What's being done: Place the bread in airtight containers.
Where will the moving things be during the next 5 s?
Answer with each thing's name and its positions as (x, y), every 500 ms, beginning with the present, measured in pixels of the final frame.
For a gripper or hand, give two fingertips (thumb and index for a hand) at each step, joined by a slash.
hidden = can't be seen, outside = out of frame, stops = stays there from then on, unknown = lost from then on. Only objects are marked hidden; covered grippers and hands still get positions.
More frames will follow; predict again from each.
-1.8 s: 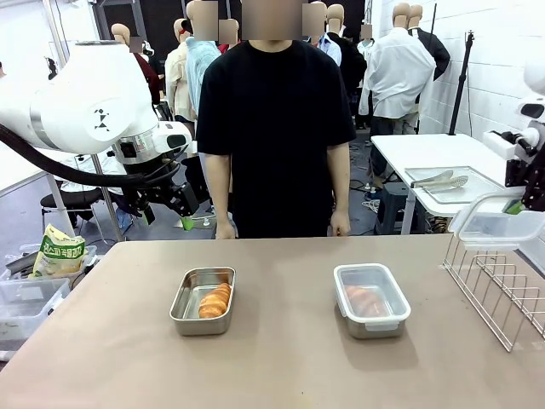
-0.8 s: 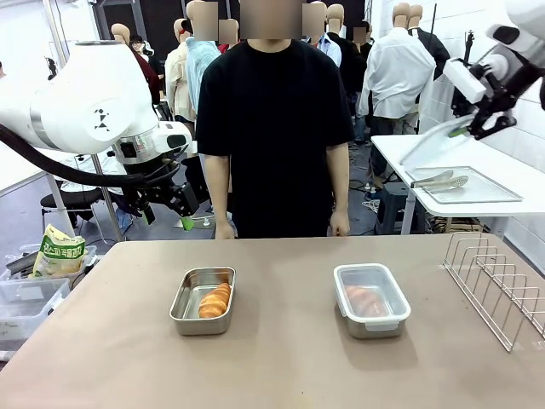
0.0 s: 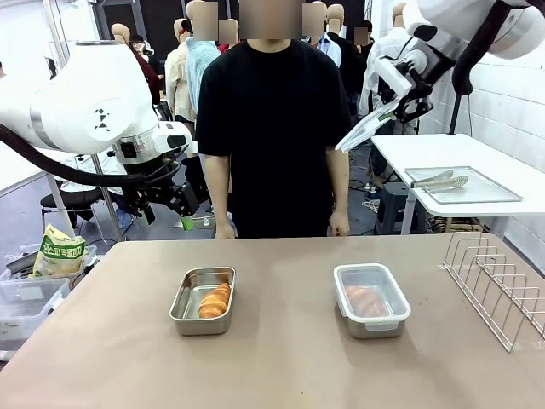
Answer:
hand on the left: (232, 241)/(226, 248) (232, 241)/(226, 248) (240, 233)/(234, 242) (277, 190)/(278, 209) (315, 147)/(322, 177) (341, 139)/(349, 154) stops
hand on the right: (333, 236)/(339, 241) (333, 236)/(339, 241) (337, 226)/(345, 231) (358, 175)/(374, 181) (378, 124)/(403, 130) (385, 105)/(408, 117) (384, 104)/(406, 120) (384, 104)/(406, 120) (384, 104)/(406, 120) (384, 104)/(406, 120) (389, 103)/(402, 119)

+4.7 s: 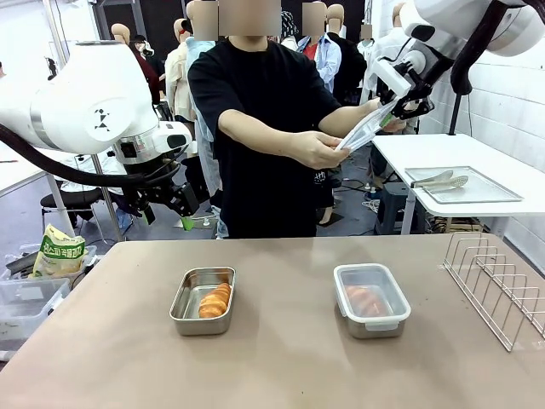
clear plastic lid with white rim: (367, 129) (368, 130) (366, 130) (359, 131) (362, 131) (364, 130) (348, 138) (274, 198) (204, 279) (204, 288) (203, 291)
hand on the left: (342, 141)/(349, 151) (341, 142)/(348, 152) (337, 144)/(345, 153) (328, 149)/(334, 158) (333, 148)/(339, 156) (336, 145)/(342, 155) (322, 150)/(328, 160) (252, 195)/(252, 208) (178, 273)/(163, 288) (180, 282)/(166, 295) (181, 285)/(169, 297)
hand on the right: (384, 103)/(405, 120) (393, 102)/(400, 118) (394, 103)/(403, 118) (381, 107)/(394, 117) (386, 105)/(398, 116) (387, 104)/(399, 116) (371, 113)/(384, 126) (300, 175)/(311, 192) (234, 267)/(247, 278) (232, 275)/(242, 290) (230, 278)/(238, 293)
robot's right gripper: (376, 119)/(381, 124) (368, 115)/(388, 135) (365, 110)/(394, 137) stops

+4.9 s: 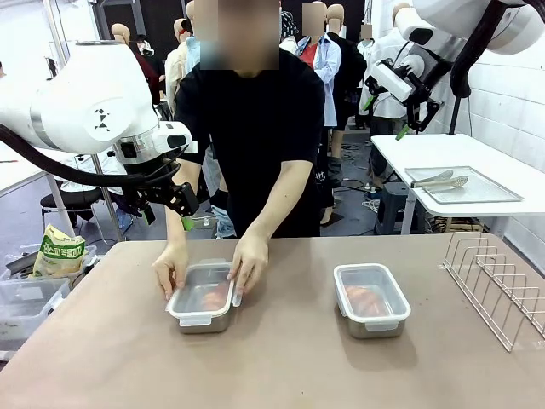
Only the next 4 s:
hand on the left: (181, 285)/(169, 298) (181, 285)/(172, 291) (209, 254)/(214, 263) (203, 257)/(211, 262) (222, 221)/(231, 232) (208, 231)/(205, 240) (216, 238)/(210, 244) (229, 238)/(221, 243) (229, 238)/(221, 243)
hand on the right: (230, 278)/(238, 292) (230, 280)/(237, 295) (186, 298)/(187, 322) (180, 303)/(189, 326) (269, 212)/(277, 224) (311, 217)/(317, 221) (326, 232)/(331, 234) (326, 235)/(333, 238) (330, 234)/(337, 237)

